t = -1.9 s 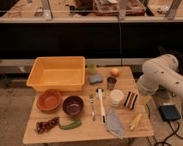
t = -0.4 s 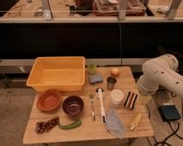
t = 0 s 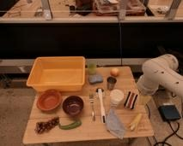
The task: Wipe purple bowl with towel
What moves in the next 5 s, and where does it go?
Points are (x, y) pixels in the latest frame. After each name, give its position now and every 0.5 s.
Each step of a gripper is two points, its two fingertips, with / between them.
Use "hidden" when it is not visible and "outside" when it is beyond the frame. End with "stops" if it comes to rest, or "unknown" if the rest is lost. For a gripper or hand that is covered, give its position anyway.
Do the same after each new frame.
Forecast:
robot's right gripper: (140, 103)/(136, 87) (140, 103)/(136, 87) (137, 108)/(132, 91) (123, 122)/(117, 103) (119, 127)/(112, 109) (117, 131)/(110, 112) (113, 128)/(108, 111) (112, 125)/(108, 109) (114, 125)/(110, 109) (113, 120)/(112, 115) (113, 117)/(113, 116)

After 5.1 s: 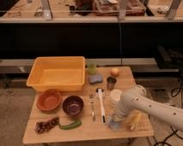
gray-blue towel: (115, 122) (114, 113) (111, 111) (107, 107) (93, 96) (82, 93) (76, 98) (71, 106) (71, 106) (71, 107) (74, 106)
robot's right gripper: (114, 117)/(113, 116) (112, 108)/(112, 107) (110, 105)/(109, 104) (108, 103)/(107, 102) (93, 90)/(93, 88) (85, 85)/(85, 84) (78, 92)/(79, 91) (72, 100)/(72, 99) (71, 100)/(71, 99) (70, 102)/(71, 101) (76, 102)/(76, 101)

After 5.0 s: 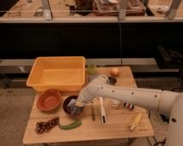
gray-blue towel: (74, 106) (76, 103) (66, 103) (70, 105) (77, 105) (76, 103) (73, 101) (74, 104) (75, 103) (75, 101) (75, 99)
robot's right gripper: (76, 102)/(76, 101) (77, 98)/(77, 97) (66, 98)/(66, 97) (69, 100)/(69, 99) (80, 100)/(81, 99) (75, 97)/(76, 96) (73, 96)/(73, 95) (74, 100)/(74, 98) (76, 102)/(76, 101) (79, 98)/(80, 97) (75, 94)/(76, 93)

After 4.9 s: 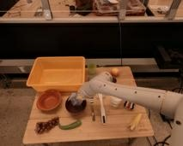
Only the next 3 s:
gray-blue towel: (76, 99) (73, 100) (74, 104) (76, 106) (77, 103) (76, 101) (73, 99)
robot's right gripper: (77, 95)/(77, 94) (72, 95)/(72, 94) (72, 100)/(72, 99) (77, 103)/(77, 102) (80, 100)/(80, 98) (75, 95)/(75, 94) (71, 96)/(71, 94)

